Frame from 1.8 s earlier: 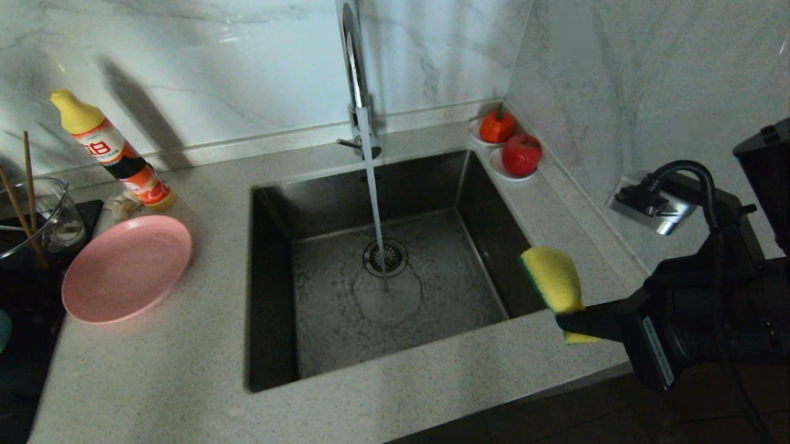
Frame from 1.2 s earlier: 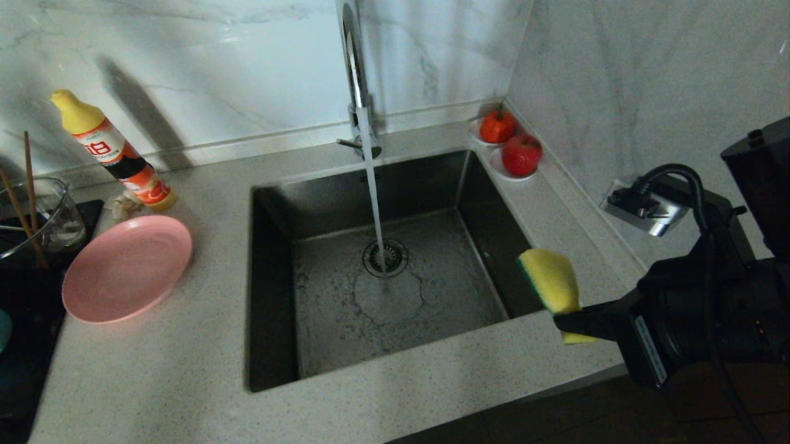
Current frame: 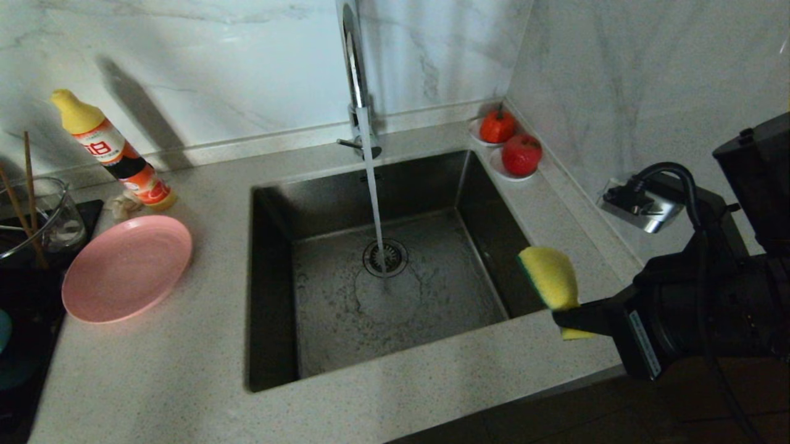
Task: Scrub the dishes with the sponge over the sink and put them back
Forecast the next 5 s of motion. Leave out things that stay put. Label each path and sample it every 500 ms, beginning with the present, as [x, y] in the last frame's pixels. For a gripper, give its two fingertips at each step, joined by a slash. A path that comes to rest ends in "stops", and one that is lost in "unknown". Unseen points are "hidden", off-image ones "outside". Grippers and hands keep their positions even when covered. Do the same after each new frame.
blue bowl: [0, 342] [0, 339] [0, 330] [0, 309] [0, 266] [0, 221] [74, 176] [201, 195] [262, 205] [306, 211] [346, 216]
yellow and green sponge: [555, 291] [555, 291] [556, 292] [558, 292] [562, 292] [565, 293] [565, 292] [571, 284] stops
robot's left gripper: outside outside outside outside outside outside [61, 204]/[63, 202] [187, 214]/[189, 212] [268, 225]/[270, 224] [313, 230]/[315, 229] [322, 230]/[323, 229]
robot's right gripper: [563, 316]/[565, 315] [563, 317]/[565, 316] [564, 317]/[565, 316] [567, 317]/[569, 317] [573, 318]/[574, 317] [574, 318]/[575, 317] [573, 317]/[574, 316] [578, 311]/[580, 310] [581, 308]/[582, 308] [578, 315]/[579, 314] [578, 314]/[579, 314]

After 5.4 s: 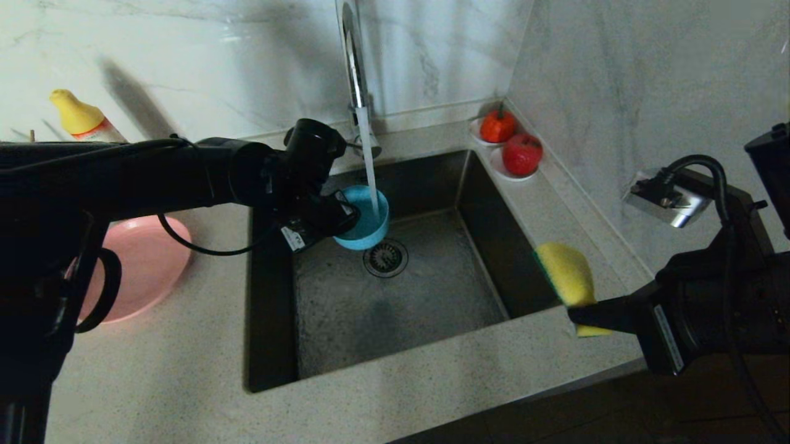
blue bowl: [358, 218] [356, 211] [358, 216] [361, 220] [336, 215] [301, 169] [291, 128] [288, 92] [289, 75] [281, 55] [278, 48]
yellow and green sponge: [571, 287] [570, 290] [571, 287] [570, 289] [568, 291] [569, 295] [568, 297] [566, 297] [562, 299] stops
robot's left gripper: [333, 232]/[334, 231] [332, 225]/[333, 224] [333, 230]/[334, 229] [338, 234]/[339, 233] [306, 227]/[308, 226] [263, 183]/[266, 182] [259, 131]/[261, 131] [255, 96]/[257, 96] [256, 73]/[259, 73] [245, 50]/[248, 50] [236, 33]/[239, 33]
robot's right gripper: [579, 313]/[580, 313] [578, 315]/[579, 314] [578, 313]/[579, 313] [577, 314]/[579, 313] [576, 316]/[577, 316] [578, 321]/[579, 320] [576, 321]/[577, 320] [575, 323]/[576, 322] [569, 325]/[570, 325] stops

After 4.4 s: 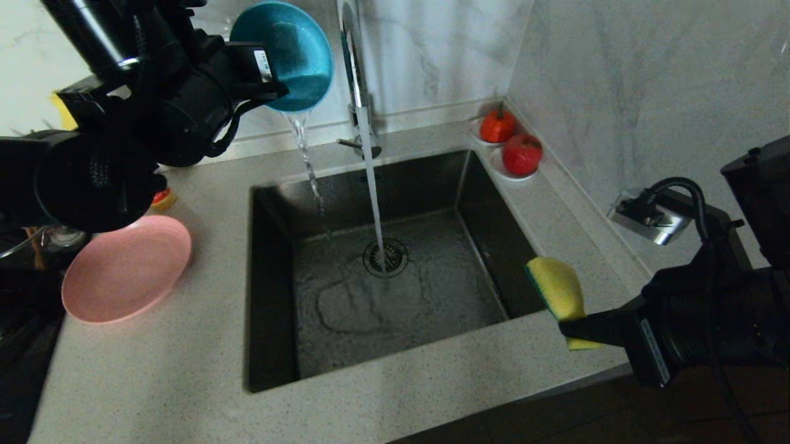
blue bowl: [281, 57] [279, 49] [275, 40] [270, 31] [273, 81] [280, 139] [309, 149] [351, 135] [385, 135] [400, 133] [407, 126]
yellow and green sponge: [562, 302] [558, 303] [555, 302] [550, 296] [555, 296] [597, 294] [632, 272] [643, 233] [591, 230] [531, 233] [487, 228]
robot's left gripper: [246, 51]/[249, 51] [239, 38]/[242, 38] [232, 8]/[235, 9] outside [241, 56]/[244, 57] [239, 112]/[242, 113] [273, 132]/[276, 132] [314, 118]/[317, 118] [350, 110]/[353, 111] [358, 102]/[361, 103] [369, 102]/[372, 103]
robot's right gripper: [570, 327]/[571, 326] [566, 328]/[568, 328] [564, 328]/[565, 327] [557, 320]/[559, 320] [562, 323]/[563, 322] [595, 331]/[596, 330] [673, 302]/[672, 302] [719, 253]/[715, 255] [605, 270]/[604, 272] [518, 270]/[518, 272] [466, 266]/[467, 267]

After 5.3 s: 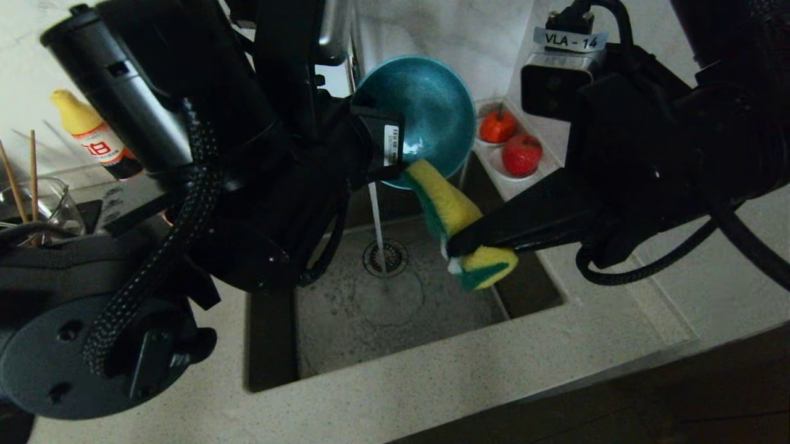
blue bowl: [411, 122] [417, 121] [417, 144] [417, 154] [429, 171] [428, 161] [416, 141] [416, 162] [418, 152] [411, 130] [405, 122]
yellow and green sponge: [458, 224] [441, 188] [441, 184] [451, 157] [453, 149] [454, 154] [463, 146] [455, 134] [447, 140] [446, 154] [459, 138]
robot's left gripper: [365, 101]/[368, 101] [367, 98]/[371, 99] [369, 117]/[373, 117] [367, 121]/[370, 122] [385, 140]/[389, 141] [384, 122]/[388, 123] [363, 105]/[367, 106] [367, 131]/[371, 131] [372, 118]/[376, 119] [362, 93]/[366, 94] [352, 92]/[356, 93]
robot's right gripper: [456, 246]/[457, 248] [433, 204]/[434, 206] [443, 178]/[444, 180] [456, 154]/[456, 156] [455, 133]/[456, 135] [452, 159]/[452, 161] [473, 158]/[473, 160] [477, 123]/[477, 125] [454, 141]/[455, 143] [444, 175]/[445, 177] [469, 157]/[470, 159]

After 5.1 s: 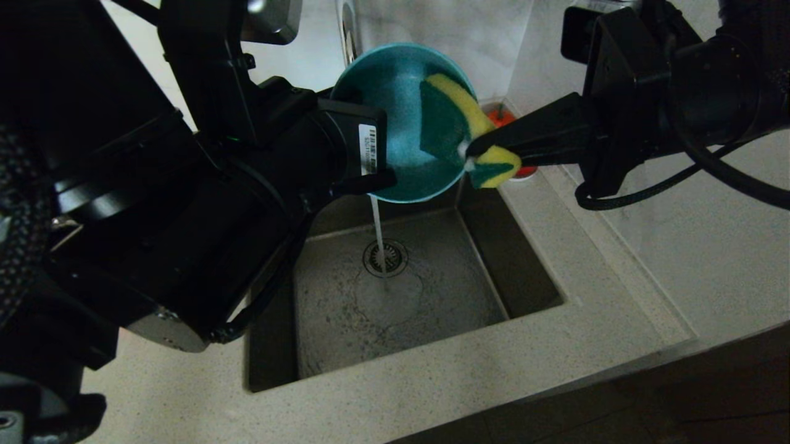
blue bowl: [404, 122] [402, 163] [393, 168] [374, 205] [342, 240] [343, 222] [359, 213] [355, 216] [345, 215] [347, 210] [351, 211]
yellow and green sponge: [464, 130] [469, 119] [518, 72] [567, 68] [577, 110] [581, 121] [581, 143] [584, 152] [580, 154] [577, 160] [577, 164]
robot's left gripper: [351, 94]/[354, 94] [355, 130]/[358, 131] [348, 136]/[351, 137] [334, 177]/[337, 177] [304, 235]/[307, 235] [312, 222]/[314, 221] [329, 216]/[331, 215] [327, 223]/[329, 223] [316, 221]/[317, 220] [322, 218]/[324, 217] [326, 217]/[328, 216]
robot's right gripper: [477, 147]/[478, 149] [491, 111]/[492, 113] [529, 74]/[529, 77] [578, 67]/[577, 70] [586, 118]/[585, 120] [587, 133]/[587, 134] [587, 156]/[587, 158] [591, 166]/[591, 167] [586, 169]/[586, 170] [583, 173]/[583, 175] [582, 178]/[582, 179]

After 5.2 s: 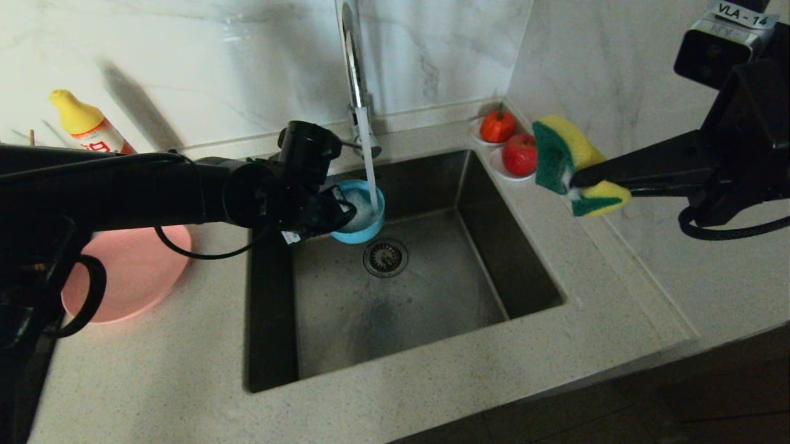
blue bowl: [352, 211] [328, 202] [304, 192] [283, 160] [273, 138] [266, 104] [255, 70] [245, 38] [227, 13] [233, 44] [243, 83]
yellow and green sponge: [576, 165] [576, 181] [575, 196] [572, 211] [568, 219] [566, 223] [567, 227] [564, 230] stops
robot's left gripper: [327, 219]/[328, 218] [304, 222]/[306, 222] [269, 191]/[271, 190] [245, 146]/[248, 146] [241, 137]/[244, 137] [232, 100]/[235, 100] [214, 48]/[218, 49] outside outside outside [171, 2]/[175, 3]
robot's right gripper: [582, 179]/[582, 180] [582, 184]/[582, 185] [580, 211]/[580, 212] [578, 225]/[578, 226] [573, 236]/[573, 237] [573, 237]/[573, 238] [572, 242]/[573, 243] [570, 245]/[570, 246] stops

